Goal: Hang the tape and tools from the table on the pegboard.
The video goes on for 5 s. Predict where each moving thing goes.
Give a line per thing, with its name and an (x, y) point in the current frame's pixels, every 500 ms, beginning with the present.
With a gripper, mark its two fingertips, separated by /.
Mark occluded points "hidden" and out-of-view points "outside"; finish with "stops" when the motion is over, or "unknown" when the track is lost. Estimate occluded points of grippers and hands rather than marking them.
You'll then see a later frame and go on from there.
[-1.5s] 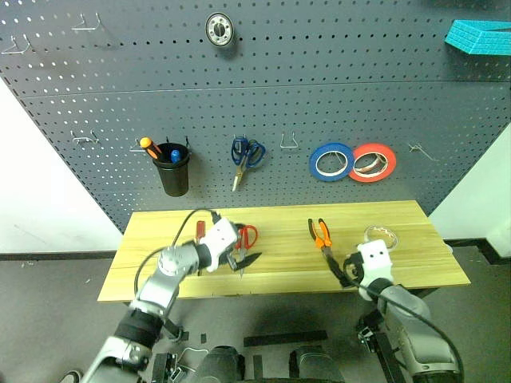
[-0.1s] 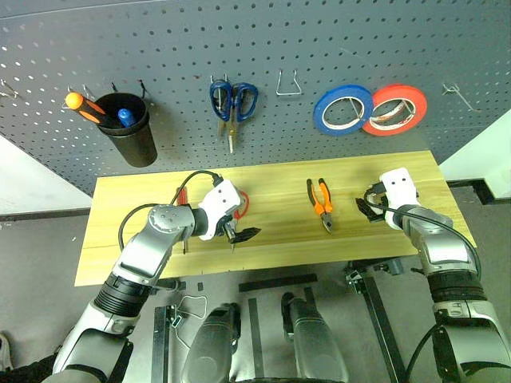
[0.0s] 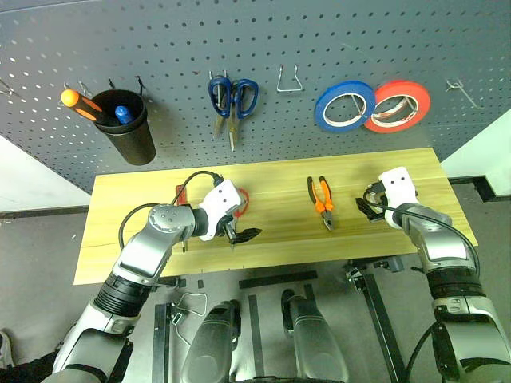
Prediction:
white tape roll: hidden hidden hidden hidden hidden (411, 183) (481, 138) (505, 105) (491, 106) (485, 110) (478, 114)
left gripper: (243, 199)/(262, 230) (241, 198)/(260, 229) (240, 197)/(259, 228) (238, 195)/(258, 227) (238, 192)/(257, 225) (241, 187)/(260, 219) (256, 176)/(272, 209) (262, 159)/(280, 196) (261, 157)/(280, 194) (262, 153)/(280, 193) (262, 150)/(281, 192)
right gripper: (355, 198)/(386, 187) (356, 203)/(386, 190) (356, 208)/(386, 194) (361, 207)/(385, 196) (369, 204)/(383, 197) (391, 187)/(400, 184) (451, 142)/(465, 141) (483, 107)/(497, 107) (461, 110)/(476, 109) (446, 120)/(470, 116) (431, 129)/(463, 123)

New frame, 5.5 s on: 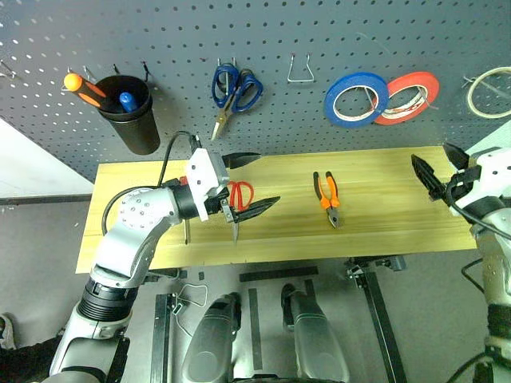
white tape roll: (493, 93) (465, 97) (458, 98) (454, 96) (452, 94) (457, 92) (461, 91) (461, 91) (461, 91) (463, 91) (468, 89)
orange and black pliers: (328, 199) (328, 199) (326, 198) (323, 198) (321, 197) (322, 196) (326, 195) (328, 193) (329, 192) (328, 188) (322, 174)
left gripper: (261, 155)/(281, 197) (255, 162)/(274, 200) (236, 193)/(254, 225) (232, 200)/(253, 232) (234, 201)/(256, 234) (234, 202)/(256, 235) (234, 203)/(255, 235) (234, 203)/(255, 235) (234, 203)/(255, 235) (235, 201)/(255, 233) (240, 197)/(258, 231)
right gripper: (412, 155)/(444, 143) (402, 164)/(434, 151) (335, 195)/(365, 185) (310, 200)/(338, 190) (307, 205)/(333, 195) (311, 200)/(336, 191) (317, 193)/(337, 187) (319, 194)/(336, 189) (322, 195)/(335, 191) (322, 193)/(335, 189) (317, 184)/(331, 179)

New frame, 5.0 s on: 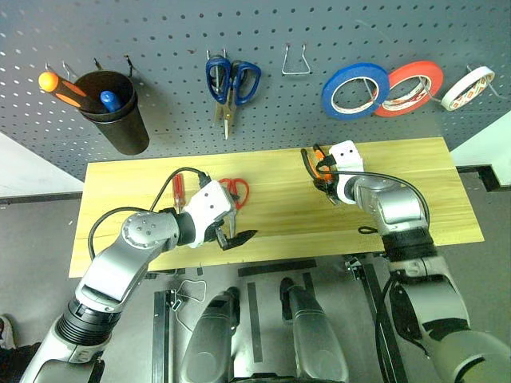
white tape roll: (468, 89) (468, 89) (462, 89) (462, 88) (462, 87) (461, 87) (461, 87) (461, 87) (461, 88) (457, 91) (450, 96)
orange and black pliers: (322, 174) (330, 172) (340, 64) (322, 42) (305, 21) (294, 14) (294, 41) (300, 47) (301, 46) (300, 48) (299, 54)
left gripper: (240, 197)/(258, 231) (252, 175)/(272, 212) (245, 168)/(267, 203) (245, 166)/(269, 201) (245, 164)/(270, 198) (245, 163)/(271, 196) (244, 162)/(270, 195) (244, 161)/(270, 194) (242, 161)/(268, 194) (229, 166)/(257, 197) (221, 193)/(255, 205)
right gripper: (317, 184)/(331, 179) (321, 184)/(343, 175) (319, 101)/(354, 83) (302, 68)/(337, 54) (286, 35)/(321, 25) (276, 22)/(310, 14) (272, 49)/(308, 41) (269, 62)/(317, 49) (287, 98)/(326, 81) (315, 146)/(350, 127) (295, 184)/(325, 160)

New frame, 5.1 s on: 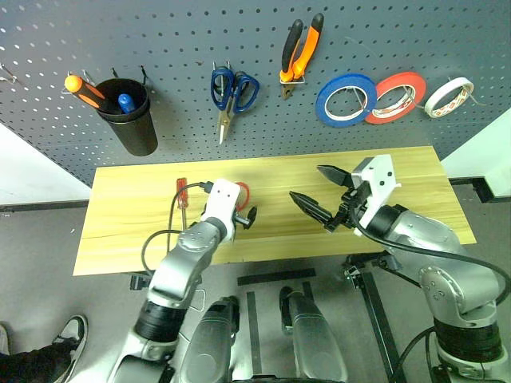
red-handled scissors: (232, 207) (232, 207) (232, 207) (232, 207) (232, 207) (233, 207) (237, 205) (259, 196) (281, 187) (278, 161) (244, 126)
left gripper: (220, 199)/(255, 207) (205, 212)/(244, 212) (207, 221)/(244, 221) (212, 218)/(248, 218) (214, 213)/(247, 213) (221, 214)/(243, 214) (232, 212)/(239, 212) (251, 203)/(259, 206) (271, 194)/(279, 199) (263, 168)/(276, 177) (228, 136)/(245, 144)
right gripper: (289, 191)/(317, 166) (279, 198)/(307, 174) (283, 204)/(311, 181) (286, 206)/(315, 184) (288, 205)/(318, 184) (289, 205)/(319, 184) (290, 205)/(320, 183) (292, 204)/(322, 183) (293, 203)/(323, 182) (297, 198)/(328, 178) (301, 194)/(333, 173)

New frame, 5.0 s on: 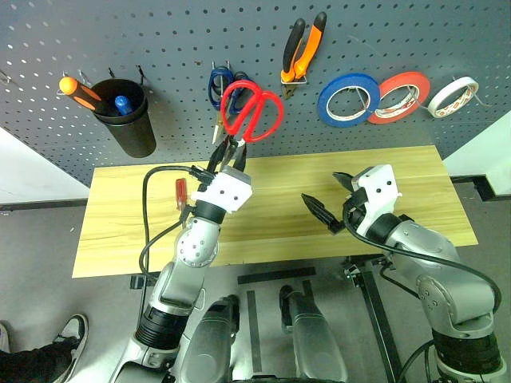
red-handled scissors: (244, 126) (234, 120) (229, 111) (226, 112) (226, 112) (228, 105) stops
left gripper: (228, 136)/(245, 144) (220, 128)/(237, 135) (216, 118)/(233, 124) (215, 117)/(230, 123) (215, 117)/(229, 122) (209, 131)/(229, 136) (178, 174)/(211, 177) (141, 192)/(178, 189) (151, 199)/(187, 199) (157, 204)/(190, 204) (168, 203)/(189, 203)

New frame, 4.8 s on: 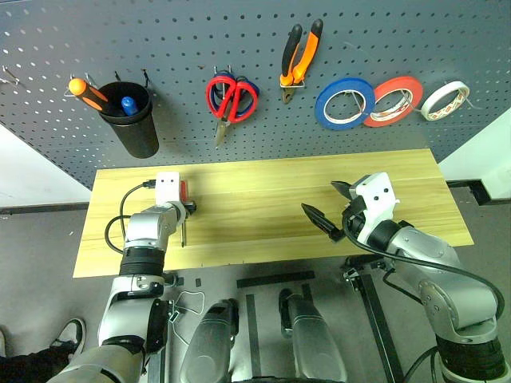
white tape roll: (445, 101) (445, 101) (448, 102) (452, 104) (455, 106) (450, 108) (449, 109) (447, 109) (446, 109) (446, 109) (434, 125)
orange and black pliers: (299, 61) (299, 61) (302, 61) (306, 61) (309, 64) (306, 67) (306, 68) (305, 68) (303, 68) (303, 68) (302, 88)
red-handled scissors: (230, 106) (230, 106) (233, 106) (236, 106) (238, 107) (237, 110) (236, 110) (236, 111) (234, 111) (234, 111) (240, 124)
red-handled screwdriver: (183, 210) (182, 210) (203, 195) (223, 179) (214, 124) (190, 42) (152, 26) (133, 43) (129, 65) (137, 89) hidden
left gripper: (162, 203)/(192, 203) (177, 203)/(184, 203) (199, 189)/(207, 192) (220, 175)/(230, 180) (207, 121)/(222, 128) (178, 41)/(201, 49) (139, 26)/(163, 34) (121, 45)/(142, 53) (107, 58)/(137, 66) (89, 55)/(145, 65) (122, 0)/(217, 0)
right gripper: (301, 203)/(331, 182) (301, 203)/(331, 182) (300, 200)/(330, 178) (300, 196)/(329, 173) (293, 194)/(319, 163) (290, 187)/(313, 145) (289, 183)/(310, 134) (289, 176)/(310, 121) (288, 172)/(311, 114) (288, 170)/(311, 112) (288, 168)/(311, 108)

